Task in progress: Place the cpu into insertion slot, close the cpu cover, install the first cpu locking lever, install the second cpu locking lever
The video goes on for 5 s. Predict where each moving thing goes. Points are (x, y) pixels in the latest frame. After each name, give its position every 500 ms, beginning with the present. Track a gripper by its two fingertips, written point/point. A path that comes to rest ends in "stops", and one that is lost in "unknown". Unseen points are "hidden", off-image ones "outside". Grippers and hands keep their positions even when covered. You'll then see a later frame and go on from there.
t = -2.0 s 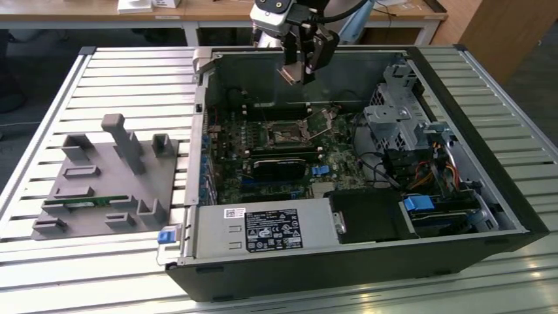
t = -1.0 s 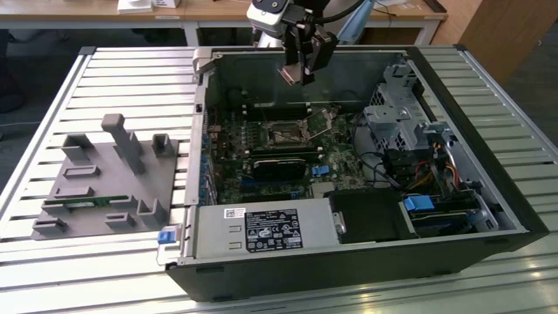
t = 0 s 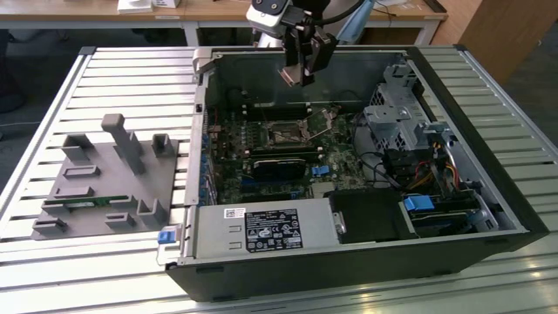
silver cpu chip: (295, 74) (295, 75) (295, 75) (294, 76) (294, 77) (294, 78) (293, 80) (293, 83) (293, 86) stops
gripper: (305, 91)/(292, 76) (305, 92)/(292, 77) (305, 92)/(292, 77) (305, 93)/(292, 77) (305, 93)/(292, 78) (304, 94)/(292, 79) (304, 97)/(291, 81) (303, 100)/(293, 84) (302, 103)/(294, 87) stops

